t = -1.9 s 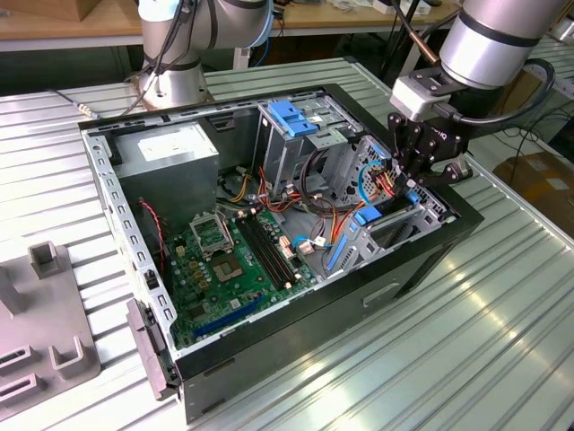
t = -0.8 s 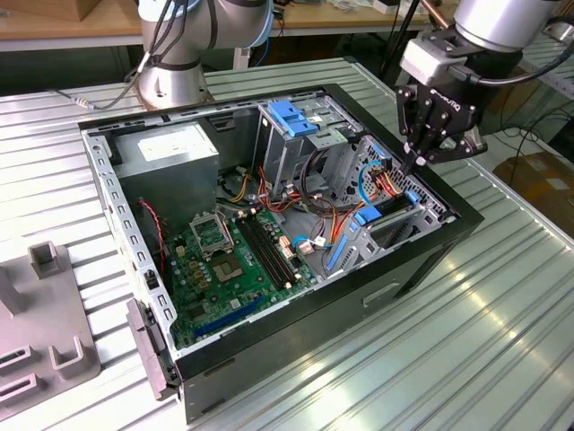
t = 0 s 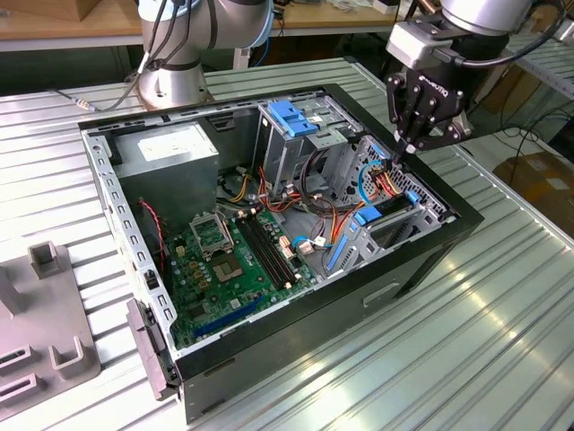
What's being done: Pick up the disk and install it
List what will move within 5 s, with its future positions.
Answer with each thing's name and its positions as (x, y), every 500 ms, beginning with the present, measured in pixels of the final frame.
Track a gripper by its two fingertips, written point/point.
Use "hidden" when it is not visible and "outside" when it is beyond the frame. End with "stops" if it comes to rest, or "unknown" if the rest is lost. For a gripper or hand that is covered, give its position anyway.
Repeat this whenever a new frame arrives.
gripper: (402, 159)/(402, 159) (395, 152)/(395, 152) (395, 152)/(395, 152) (395, 152)/(395, 152) (395, 151)/(396, 153) (392, 149)/(399, 156) (394, 152)/(401, 158) (393, 151)/(400, 157) (388, 155)/(395, 161) (387, 158)/(394, 164) (390, 161)/(390, 161)

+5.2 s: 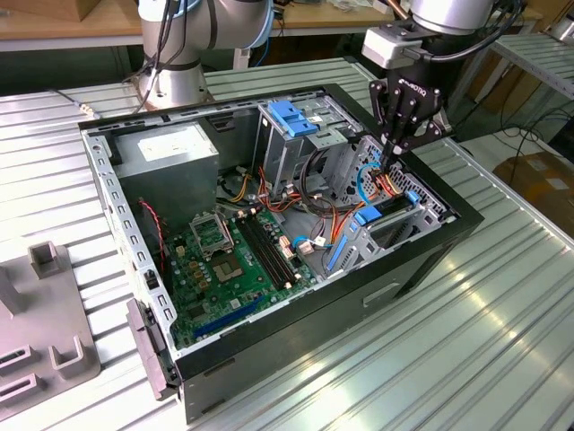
gripper: (390, 161)/(390, 161) (391, 162)/(392, 163) (389, 165)/(392, 168) (389, 166)/(392, 169) (391, 168)/(391, 168) (387, 170)/(394, 176) (389, 173)/(392, 175) (389, 173)/(392, 176) (390, 174)/(393, 177) (390, 177)/(393, 180) (385, 178)/(388, 181)

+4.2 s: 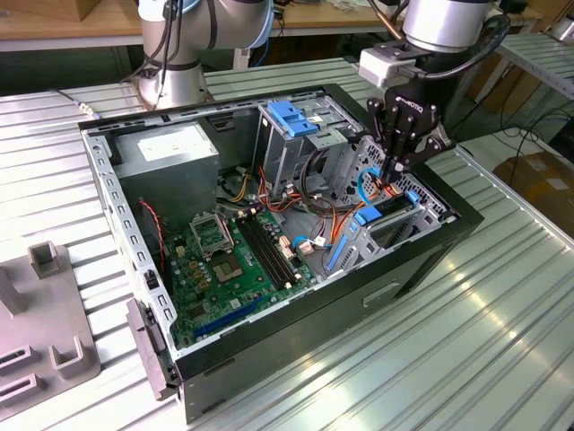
gripper: (390, 176)/(393, 178) (388, 177)/(391, 180) (384, 179)/(387, 181) (386, 181)/(389, 184) (390, 186)/(393, 189) (393, 187)/(396, 190) stops

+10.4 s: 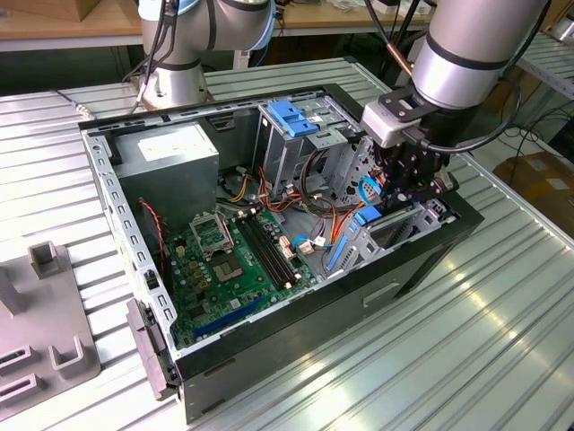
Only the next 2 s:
gripper: (389, 193)/(395, 200) (392, 185)/(401, 195) (395, 188)/(398, 191) stops

